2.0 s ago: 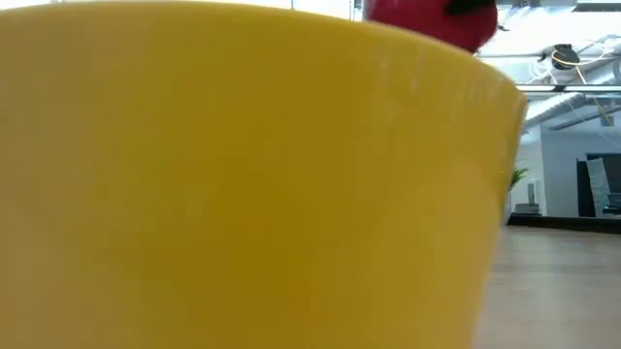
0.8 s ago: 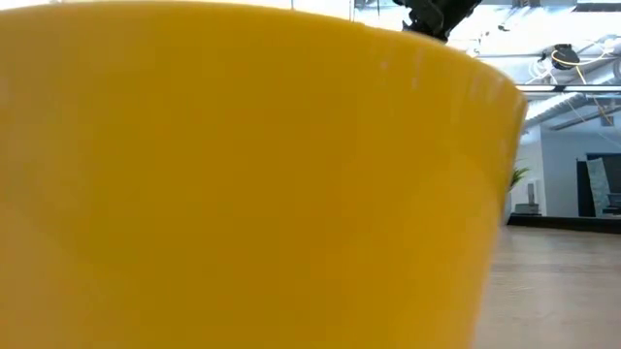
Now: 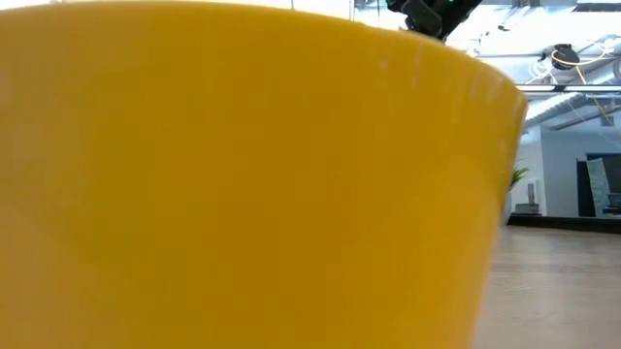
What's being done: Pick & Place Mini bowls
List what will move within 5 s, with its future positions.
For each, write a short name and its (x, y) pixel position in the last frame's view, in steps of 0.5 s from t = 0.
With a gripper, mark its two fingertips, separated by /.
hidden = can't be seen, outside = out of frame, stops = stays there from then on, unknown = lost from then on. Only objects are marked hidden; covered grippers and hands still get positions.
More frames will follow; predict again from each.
right gripper: (378, 83)/(390, 81) (378, 52)/(394, 56) (406, 0)/(422, 0) outside (548, 0)/(519, 0) (529, 0)/(500, 0) stops

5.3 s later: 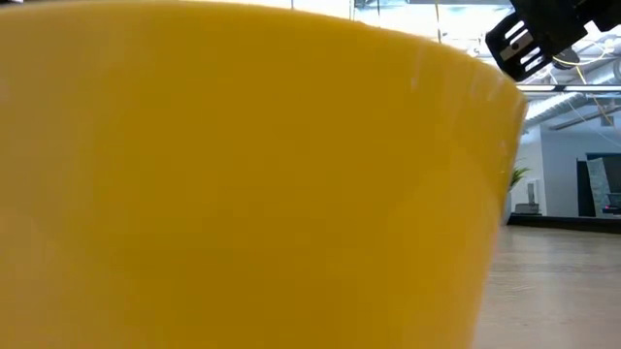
left gripper: outside outside (296, 44)/(286, 34) (298, 45)/(299, 39) (316, 87)/(308, 84) (318, 104)/(309, 100) (318, 91)/(307, 90) outside outside outside outside

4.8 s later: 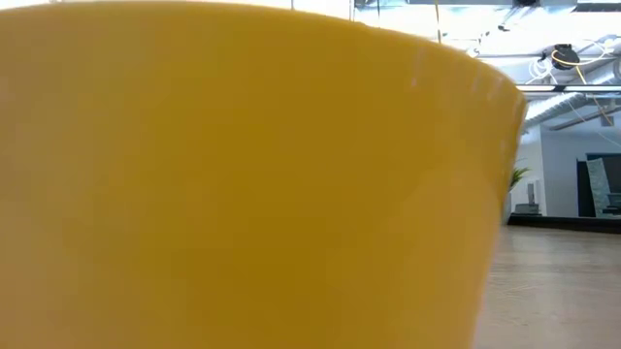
yellow mini bowl: (238, 184) (238, 184) (238, 184) (270, 183) (324, 181) (377, 179) (388, 178) stops
left gripper: outside outside outside outside outside outside outside outside (316, 87)/(308, 84) (316, 95)/(308, 92) (316, 103)/(308, 100)

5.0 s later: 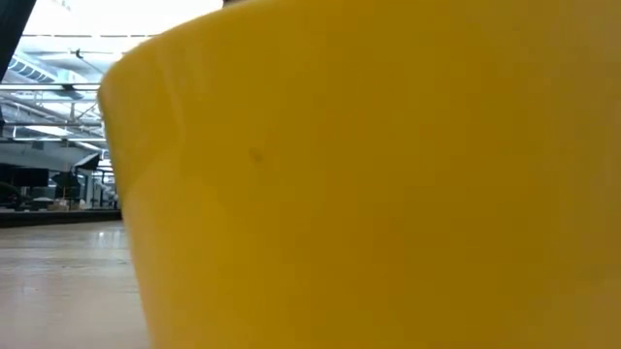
yellow mini bowl: (388, 178) (388, 178) (388, 178) (388, 178) (388, 178) (389, 178) (370, 141) (326, 44) (314, 30) (309, 75) (313, 99)
left gripper: (316, 103)/(308, 100) (318, 76)/(308, 80) outside outside (238, 92)/(340, 73) (171, 197)/(284, 167) (159, 224)/(244, 189) (268, 66)/(277, 44) outside (318, 71)/(312, 66) (323, 94)/(317, 89)

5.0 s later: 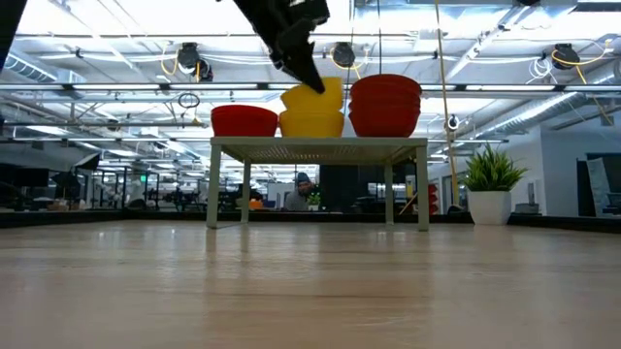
yellow mini bowl: (313, 99) (305, 108) (308, 119) stops
left gripper: (323, 94)/(317, 89) (315, 100)/(310, 96) (319, 78)/(311, 83) outside outside outside outside (63, 0)/(92, 0) (87, 0)/(122, 8) (111, 7)/(144, 26) (134, 18)/(160, 50)
right gripper: outside outside outside outside outside outside (577, 0)/(547, 0) (571, 0)/(540, 0) (548, 0)/(520, 13) (539, 0)/(512, 18) (539, 0)/(512, 18)

